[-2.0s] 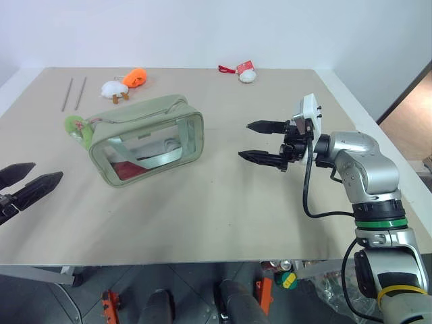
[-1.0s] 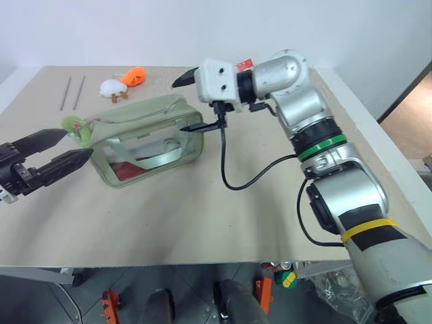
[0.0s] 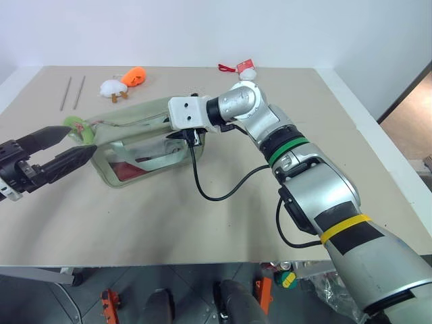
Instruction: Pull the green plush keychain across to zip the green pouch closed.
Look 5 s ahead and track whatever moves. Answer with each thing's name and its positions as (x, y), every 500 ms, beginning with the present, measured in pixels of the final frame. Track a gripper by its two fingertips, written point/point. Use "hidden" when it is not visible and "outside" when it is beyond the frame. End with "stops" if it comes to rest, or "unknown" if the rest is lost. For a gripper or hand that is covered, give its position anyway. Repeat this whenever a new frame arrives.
green pouch with clear window: (147, 140) (161, 134) (194, 137) (198, 150) stops
green plush keychain: (80, 130) (97, 119) (131, 125) (138, 129) (140, 128) (138, 128) (138, 128) (138, 128) (138, 128) (139, 125) (140, 113)
left gripper: (72, 128)/(97, 146) (76, 128)/(101, 145) (86, 134)/(109, 151) (93, 129)/(117, 146) (100, 132)/(121, 146) (97, 127)/(118, 138) (104, 128)/(123, 139) (105, 136)/(126, 140) (120, 129)/(136, 128) (137, 131)/(140, 132) (136, 117)/(138, 119)
right gripper: (164, 121)/(165, 137) (182, 118)/(180, 126) (212, 121)/(209, 130) (210, 138)/(207, 155) (229, 106)/(223, 133) (261, 131)/(254, 154) (256, 137)/(247, 153) (251, 147)/(247, 151) (249, 151)/(246, 152) stops

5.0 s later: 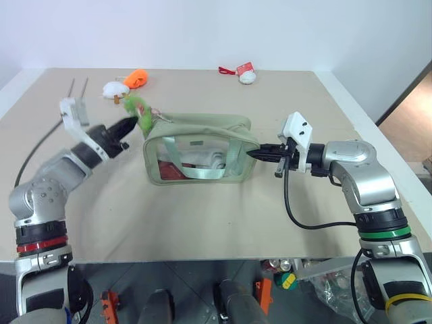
green plush keychain: (140, 113) (190, 122) (186, 117) (182, 118) (182, 118) (182, 118) (182, 119) (183, 119) (185, 119) (187, 115) (189, 111)
left gripper: (136, 117)/(138, 119) (181, 119)/(184, 122) (159, 97)/(180, 106) (118, 161)/(135, 173) (139, 154)/(151, 162) (153, 152)/(155, 153) (153, 151)/(156, 153) (154, 151)/(157, 152) (157, 150)/(159, 151) (158, 148)/(161, 150) (159, 146)/(162, 148)
right gripper: (248, 151)/(246, 153) (248, 152)/(245, 153) (248, 153)/(245, 155) (246, 153)/(243, 154) (245, 153)/(242, 154) (247, 152)/(243, 156) (253, 139)/(242, 156) (248, 91)/(232, 122) (194, 104)/(186, 143) (195, 106)/(187, 134) (195, 107)/(188, 125)

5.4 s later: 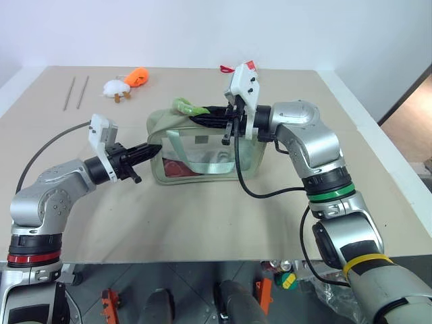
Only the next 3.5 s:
green plush keychain: (191, 108) (197, 110) (200, 113) (210, 113) (275, 99) (290, 140) hidden (260, 171)
left gripper: (160, 145)/(163, 146) (159, 147)/(161, 148) (158, 148)/(161, 149) (159, 148)/(162, 150) (160, 149)/(163, 150) (161, 150)/(164, 151) (159, 151)/(161, 152) (134, 147)/(152, 158)
right gripper: (196, 109)/(189, 118) (199, 104)/(194, 115) (200, 105)/(196, 115) (211, 104)/(208, 110) (275, 88)/(273, 94) (289, 136)/(288, 141) (252, 165)/(250, 169) (283, 137)/(270, 162)

